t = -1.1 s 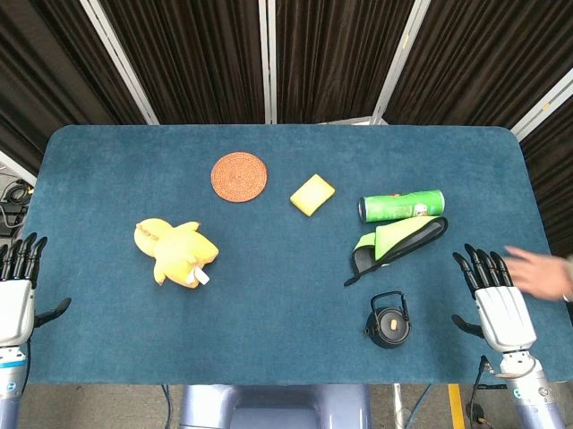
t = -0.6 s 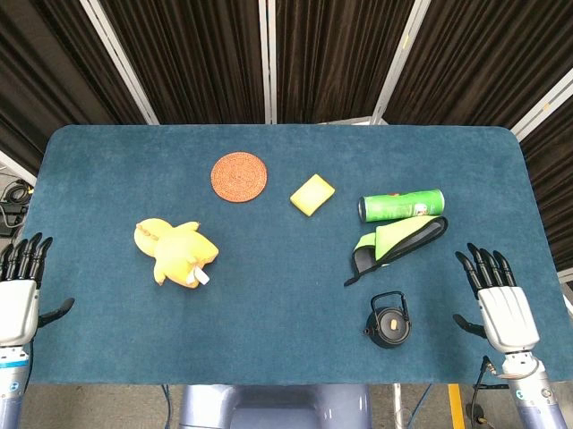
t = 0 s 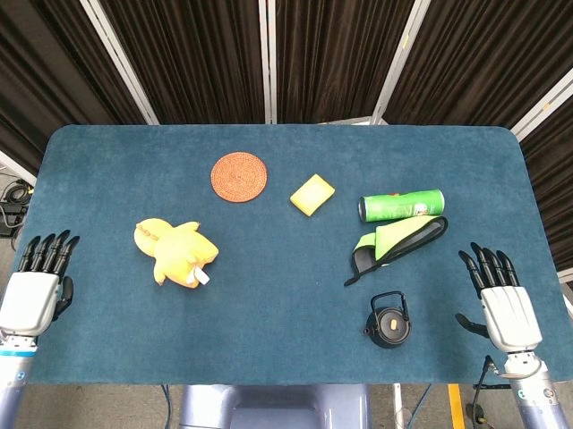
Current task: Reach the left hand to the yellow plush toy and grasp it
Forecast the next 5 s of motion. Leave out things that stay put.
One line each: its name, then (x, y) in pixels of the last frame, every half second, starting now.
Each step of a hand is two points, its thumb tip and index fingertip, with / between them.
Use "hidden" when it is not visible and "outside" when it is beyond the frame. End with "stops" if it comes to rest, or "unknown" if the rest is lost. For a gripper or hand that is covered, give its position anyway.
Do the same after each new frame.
left robot hand: (68, 277)/(79, 237) (94, 265)/(120, 226) (133, 256)/(158, 224) (158, 257)/(185, 228) (181, 265)/(208, 237) (182, 266)/(209, 238) (171, 262)/(197, 231) (163, 259)/(187, 228) (156, 256)/(179, 225) (170, 262)/(194, 230) (183, 270)/(209, 238)

